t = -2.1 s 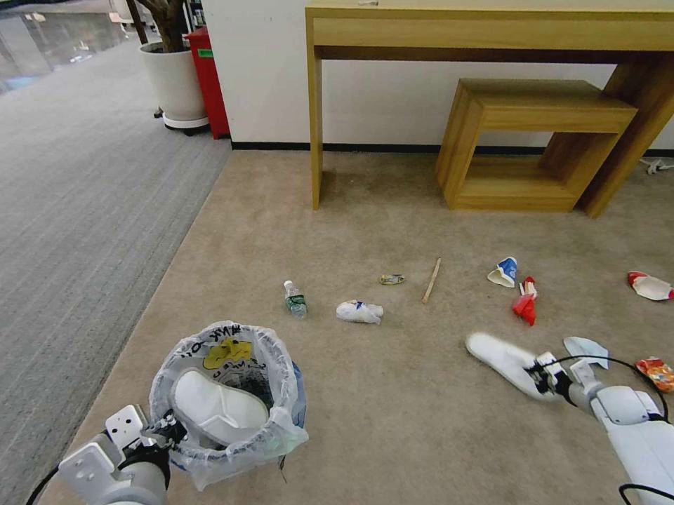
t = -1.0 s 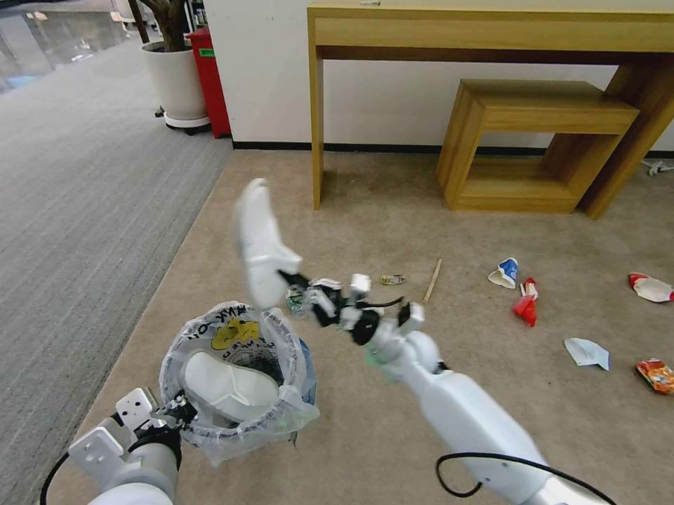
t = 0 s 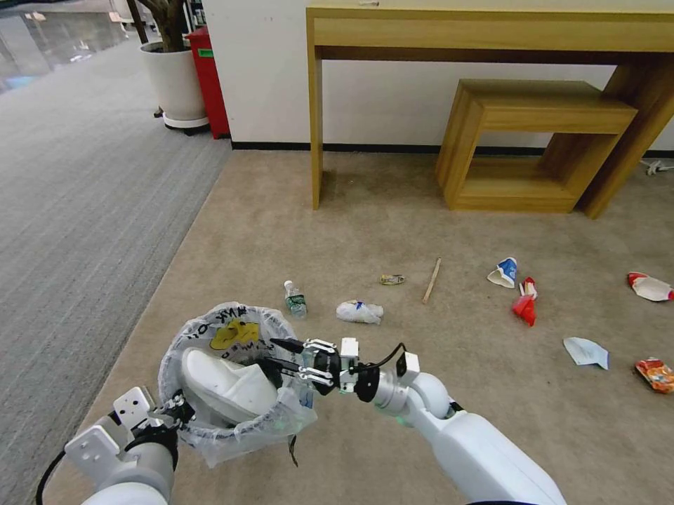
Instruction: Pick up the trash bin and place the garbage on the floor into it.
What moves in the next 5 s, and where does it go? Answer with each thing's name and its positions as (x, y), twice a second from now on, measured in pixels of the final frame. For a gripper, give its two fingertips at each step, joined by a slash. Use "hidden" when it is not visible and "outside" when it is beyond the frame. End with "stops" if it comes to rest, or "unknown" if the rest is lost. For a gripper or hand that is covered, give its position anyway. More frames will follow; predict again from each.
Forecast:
trash bin with plastic liner: (237, 382) (225, 377) (218, 382) (180, 392) (162, 399) (161, 404) (161, 411) (162, 417) (144, 426) stops
white slipper: (229, 384) (218, 380) (212, 386) (174, 395) (158, 399) (159, 403) (162, 409) (164, 414) (147, 426) stops
white slipper: (226, 392) (215, 388) (209, 393) (169, 404) (150, 410) (148, 416) (148, 423) (148, 430) (130, 442) stops
plastic bottle with green label: (295, 300) (295, 300) (295, 300) (295, 301) (294, 318) (293, 337) (292, 352) (291, 367) stops
crumpled white plastic bag: (360, 311) (360, 311) (360, 311) (360, 314) (362, 332) (364, 352) (366, 368) (368, 384) hidden (369, 387) (369, 387)
small yellow snack wrapper: (392, 279) (392, 279) (392, 279) (393, 280) (396, 295) (400, 312) (403, 324) (406, 337) stops
robot's left gripper: (181, 394)/(181, 394) (169, 389)/(169, 389) (157, 393)/(157, 393) (121, 405)/(122, 405) (98, 413)/(99, 412) (101, 416)/(102, 415) (104, 417)/(105, 417) (101, 433)/(101, 433) (80, 450)/(80, 450) stops
robot's right gripper: (275, 342)/(270, 361) (371, 271)/(346, 298) (484, 273)/(443, 286) (518, 278)/(474, 288) (495, 281)/(454, 294) (489, 283)/(448, 295) (478, 291)/(437, 302) (404, 318)/(371, 323) (323, 356)/(291, 350) (309, 366)/(277, 358) (310, 365)/(277, 360)

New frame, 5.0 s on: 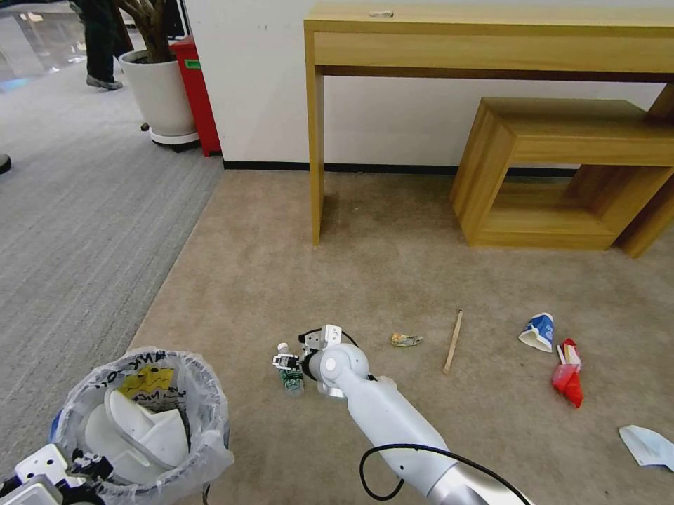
trash bin with plastic liner: (142, 429) (143, 429) (143, 430) (142, 430) (144, 429) (144, 427) (143, 428) (145, 427) (171, 417) (176, 413) (178, 410)
white slipper: (145, 428) (146, 429) (146, 431) (145, 430) (147, 429) (147, 427) (146, 428) (148, 427) (174, 413) (180, 409) (181, 407)
white slipper: (127, 444) (130, 445) (130, 447) (127, 446) (130, 445) (130, 443) (130, 444) (132, 443) (159, 427) (165, 423) (166, 420)
plastic bottle with green label: (291, 370) (291, 370) (291, 370) (284, 375) (283, 375) (286, 374) (303, 366) (284, 350) (238, 279) (177, 334) (177, 382)
robot's left gripper: (78, 454)/(78, 454) (79, 455)/(79, 454) (78, 457)/(79, 456) (77, 456)/(77, 456) (77, 454)/(78, 454) (80, 453)/(80, 453) (79, 454)/(79, 453) (81, 452)/(82, 452) (111, 436)/(111, 436) (119, 429)/(119, 428) (119, 425)/(120, 425)
robot's right gripper: (310, 365)/(277, 360) (318, 367)/(286, 362) (329, 373)/(297, 368) (323, 375)/(292, 372) (308, 375)/(275, 374) (314, 377)/(281, 377) (314, 380)/(291, 382) (286, 363)/(277, 363) (237, 299)/(230, 305) (172, 355)/(166, 368) (188, 358)/(177, 393)

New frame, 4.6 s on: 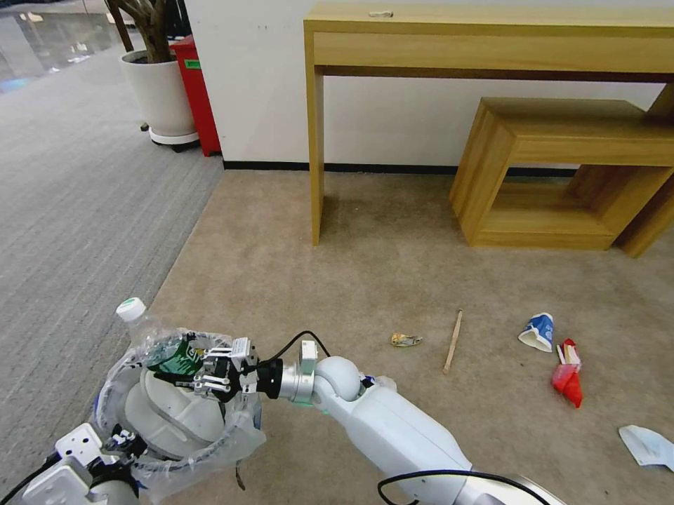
trash bin with plastic liner: (177, 412) (178, 409) (176, 411) (179, 400) (180, 392) (163, 384) (160, 379) (162, 375) (160, 371) (158, 367) (158, 365)
white slipper: (181, 408) (181, 406) (179, 408) (180, 398) (181, 391) (165, 376) (161, 370) (163, 366) (162, 363) (161, 358) (160, 356)
white slipper: (166, 422) (166, 419) (165, 420) (168, 410) (168, 402) (150, 389) (147, 383) (149, 379) (147, 374) (146, 370) (145, 368)
plastic bottle with green label: (165, 345) (179, 391) (194, 428) (200, 424) (200, 417) (182, 407) (178, 403) (179, 399) (178, 395) (177, 389) (177, 387)
crumpled white plastic bag: (369, 387) (369, 387) (369, 387) (369, 387) (369, 387) (369, 387) (369, 387) (364, 387) (341, 385) (335, 385) (335, 390)
small yellow snack wrapper: (406, 340) (406, 340) (406, 340) (406, 340) (406, 340) (406, 340) (406, 340) (401, 339) (374, 335) (368, 334) (368, 338)
robot's left gripper: (119, 429)/(119, 429) (119, 425)/(120, 425) (116, 427)/(117, 427) (125, 418)/(125, 418) (121, 407)/(121, 407) (99, 398)/(99, 398) (96, 390)/(97, 390) (100, 386)/(101, 386) (98, 384)/(98, 384) (97, 378)/(97, 378) (96, 375)/(96, 375)
robot's right gripper: (167, 362)/(162, 375) (198, 354)/(186, 395) (269, 326)/(251, 372) (402, 290)/(371, 319) (506, 267)/(459, 278) (556, 266)/(501, 270) (568, 270)/(512, 271) (569, 274)/(512, 275) (559, 279)/(504, 281) (552, 279)/(498, 282) (547, 281)/(493, 284)

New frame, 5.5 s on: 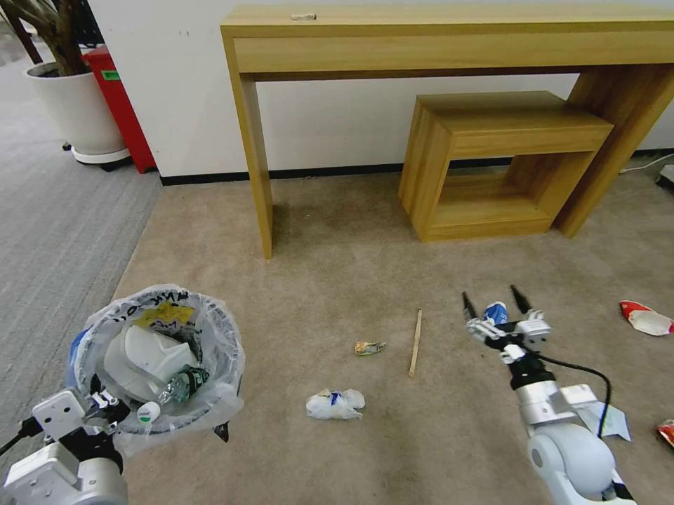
trash bin with plastic liner: (157, 367) (150, 379) (144, 385) (142, 384) (139, 382) (142, 385) (151, 386) (189, 384) (212, 385) (211, 382) (212, 379)
white slipper: (159, 358) (152, 369) (145, 375) (143, 375) (141, 373) (143, 375) (153, 376) (189, 376) (211, 376) stops
white slipper: (144, 369) (138, 382) (132, 388) (129, 387) (127, 385) (128, 388) (139, 389) (176, 387) (199, 385) (196, 382) (197, 380)
plastic bottle with green label: (176, 390) (169, 403) (163, 410) (161, 409) (159, 408) (160, 410) (170, 410) (203, 409) (223, 409) (223, 405) (224, 403)
crumpled white plastic bag: (335, 403) (335, 403) (335, 403) (335, 403) (335, 403) (338, 400) (337, 354) (297, 312) (225, 297) (209, 330) (214, 339)
robot's left gripper: (96, 379)/(96, 379) (90, 393)/(90, 392) (81, 401)/(81, 401) (78, 400)/(78, 400) (76, 398)/(76, 398) (77, 400)/(78, 400) (87, 400)/(87, 400) (128, 395)/(129, 395) (157, 392)/(157, 391) stops
robot's right gripper: (517, 287)/(468, 293) (425, 317)/(398, 343) (354, 368)/(347, 406) (337, 382)/(330, 417) (339, 384)/(332, 417) (342, 397)/(339, 413) (339, 361)/(339, 361) (301, 319)/(301, 319) (203, 317)/(203, 318) (215, 335)/(213, 352) (232, 325)/(226, 370)

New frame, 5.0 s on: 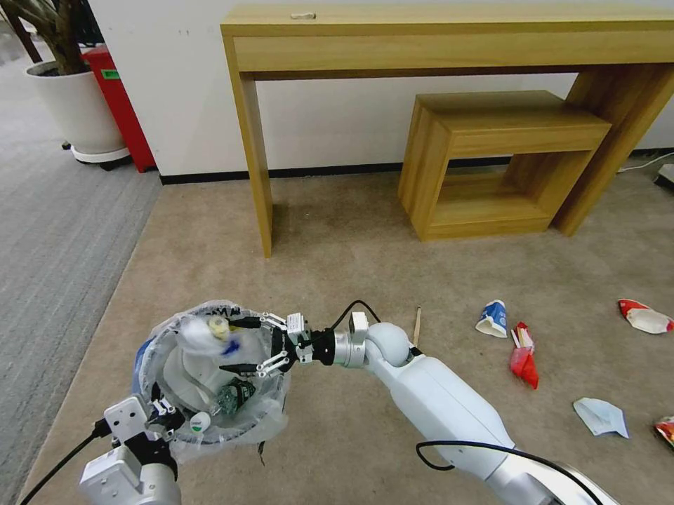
trash bin with plastic liner: (212, 379) (209, 379) (223, 379) (212, 359) (205, 357) (204, 359) (202, 358) (198, 356) (196, 358) (191, 362) (185, 368)
white slipper: (210, 371) (205, 368) (215, 369) (204, 352) (199, 350) (198, 350) (195, 349) (192, 348) (190, 350) (184, 354) (178, 360)
white slipper: (197, 380) (195, 377) (206, 379) (196, 361) (190, 358) (190, 359) (187, 358) (183, 357) (181, 359) (176, 363) (169, 369)
plastic bottle with green label: (224, 403) (221, 404) (236, 407) (227, 386) (221, 383) (220, 385) (218, 384) (215, 381) (213, 383) (209, 388) (203, 393)
crumpled white plastic bag: (214, 339) (216, 381) (229, 379) (219, 360) (213, 358) (213, 359) (211, 358) (207, 357) (206, 358) (202, 362) (197, 367)
small yellow snack wrapper: hidden hidden (369, 346) (369, 346) (369, 346) (353, 345) (328, 345) (314, 349) (314, 363) (313, 383) (313, 399)
robot's left gripper: (156, 387)/(156, 387) (154, 385)/(154, 385) (169, 391)/(170, 391) (152, 366)/(152, 366) (150, 368)/(151, 368) (147, 369)/(148, 369) (147, 367)/(148, 367) (141, 367)/(142, 367) (141, 367)/(141, 367) (139, 367)/(139, 367) (122, 384)/(122, 384)
robot's right gripper: (232, 325)/(226, 370) (252, 304)/(239, 352) (412, 240)/(375, 259) (586, 264)/(529, 266) (656, 263)/(585, 261) (647, 270)/(579, 266) (632, 273)/(564, 272) (614, 274)/(550, 274) (611, 275)/(548, 275) (574, 280)/(517, 283) (447, 293)/(411, 309)

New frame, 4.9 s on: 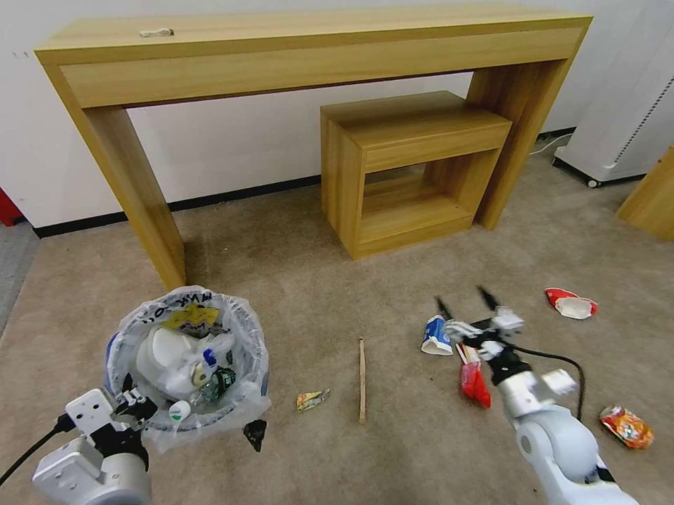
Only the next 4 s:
trash bin with plastic liner: (187, 366) (174, 377) (166, 384) (162, 386) (163, 384) (164, 383) (165, 381) (167, 380) (174, 378)
white slipper: (180, 358) (168, 367) (160, 373) (156, 375) (157, 374) (158, 372) (159, 371) (162, 370) (168, 368)
white slipper: (172, 367) (158, 377) (149, 384) (145, 386) (146, 384) (146, 383) (148, 381) (150, 380) (157, 379)
plastic bottle with green label: (205, 391) (193, 402) (184, 408) (180, 409) (181, 407) (182, 406) (183, 405) (186, 404) (192, 403)
crumpled white plastic bag: (199, 365) (187, 375) (179, 380) (176, 381) (176, 379) (177, 377) (178, 377) (181, 376) (187, 375)
small yellow snack wrapper: (313, 399) (313, 399) (313, 399) (313, 399) (313, 399) (313, 399) (312, 400) (316, 391) (309, 347)
robot's left gripper: (127, 380)/(127, 380) (111, 395)/(111, 395) (106, 396)/(106, 396) (100, 398)/(100, 398) (102, 393)/(102, 393) (102, 393)/(103, 393) (105, 393)/(105, 393) (107, 393)/(107, 393) (112, 392)/(112, 392)
robot's right gripper: (470, 289)/(430, 301) (391, 312)/(363, 331) (350, 340)/(326, 362) (319, 372)/(314, 408) (324, 385)/(324, 421) (318, 385)/(316, 420) (316, 393)/(314, 415) (323, 395)/(323, 398) (313, 364)/(313, 364)

